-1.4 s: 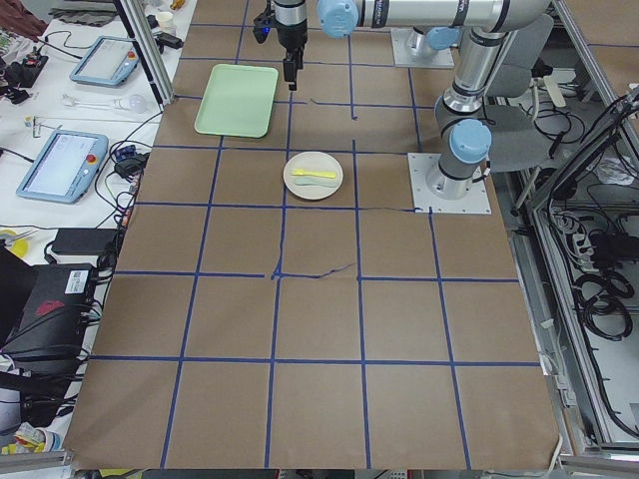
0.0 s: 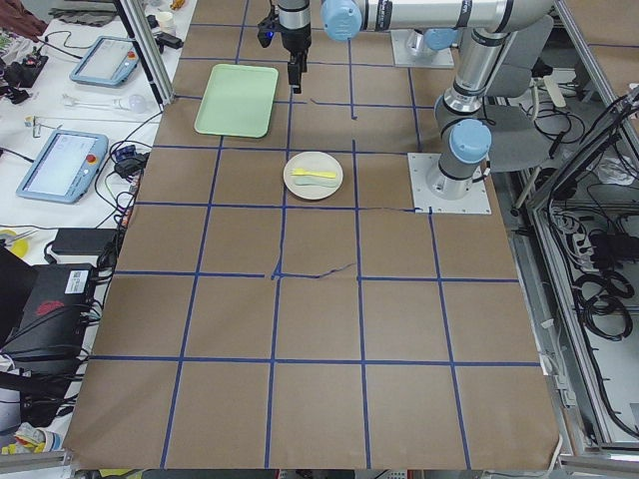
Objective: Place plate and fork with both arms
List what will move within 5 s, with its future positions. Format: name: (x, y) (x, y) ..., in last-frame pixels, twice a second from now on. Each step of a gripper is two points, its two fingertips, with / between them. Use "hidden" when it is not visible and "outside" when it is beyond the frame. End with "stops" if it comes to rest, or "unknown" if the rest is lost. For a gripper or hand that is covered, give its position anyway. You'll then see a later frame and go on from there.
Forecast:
robot's left gripper: (298, 95)/(303, 76) (297, 97)/(302, 77) (297, 98)/(302, 79) (297, 100)/(302, 81) (297, 114)/(299, 94) (297, 141)/(298, 119) (294, 180)/(298, 156) (303, 198)/(306, 179) (308, 206)/(310, 187) (309, 207)/(312, 189) (311, 201)/(312, 197)

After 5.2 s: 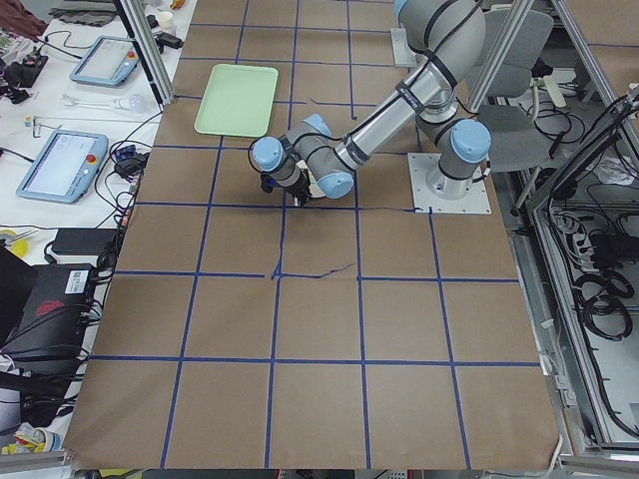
round white plate: (313, 174) (302, 167) (287, 156) (261, 133) (241, 111) (238, 102) (240, 99) stops
yellow plastic fork: hidden hidden (295, 162) hidden hidden hidden hidden hidden hidden (245, 96) (245, 96)
pale green spoon: (315, 182) (304, 175) (296, 170) hidden (239, 110) (241, 108) (243, 106) stops
robot's left gripper: (310, 199)/(310, 198) (300, 191)/(300, 190) (285, 186)/(285, 184) (255, 163)/(255, 162) (235, 133)/(235, 132) (232, 112)/(233, 111) (235, 112)/(235, 111) (240, 114)/(240, 113) (245, 117)/(245, 109) (243, 113)/(244, 92) (246, 109)/(246, 86)

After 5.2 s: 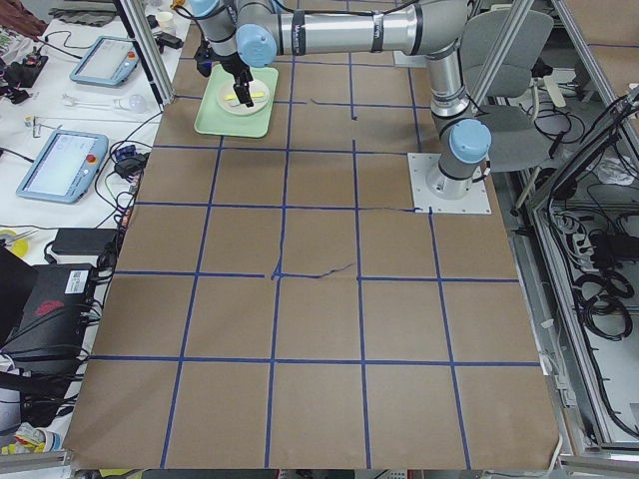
robot's left gripper: (251, 107)/(250, 84) (269, 99)/(269, 76) (285, 98)/(283, 75) (295, 101)/(292, 78) (300, 100)/(298, 78) (301, 95)/(302, 75) (299, 95)/(300, 74) (299, 95)/(300, 74) (299, 98)/(300, 78) stops
robot's right gripper: outside outside outside outside outside (288, 13)/outside (262, 63)/(265, 48) (243, 82)/(246, 72) (241, 91)/(243, 82) (243, 95)/(245, 88) (247, 98)/(249, 91)

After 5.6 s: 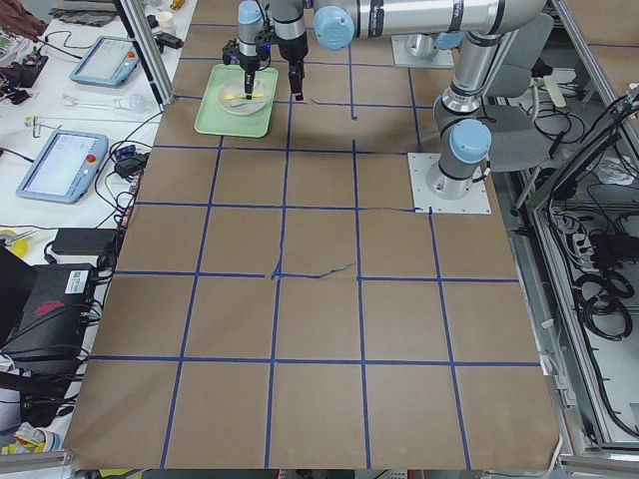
yellow plastic fork: (245, 96) (245, 95) (245, 95) (244, 93) (239, 78) (243, 72) (250, 70) (251, 72) stops
robot's right gripper: (249, 99)/(250, 92) (249, 100)/(250, 93) (250, 100)/(251, 94) (250, 98)/(251, 95) (246, 87)/(247, 84) (246, 70)/(247, 67) (255, 74)/(256, 71) (255, 77)/(256, 74) (254, 74)/(258, 64) (263, 48)/(267, 36) (281, 19)/(285, 5)

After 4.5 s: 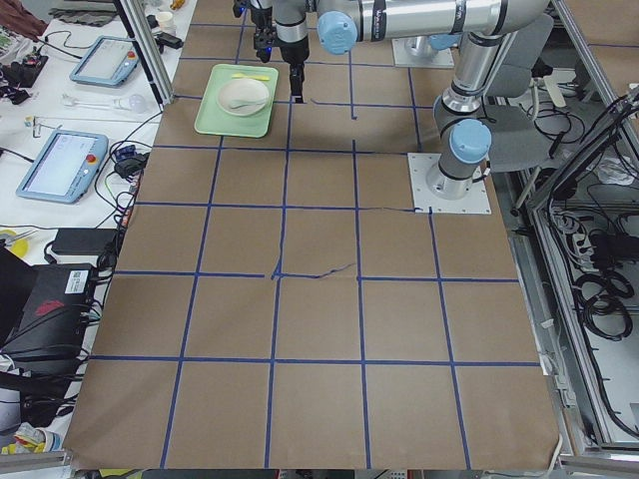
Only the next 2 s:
robot's right gripper: (262, 51)/(266, 40) (279, 21)/(283, 7) (293, 5)/outside outside outside

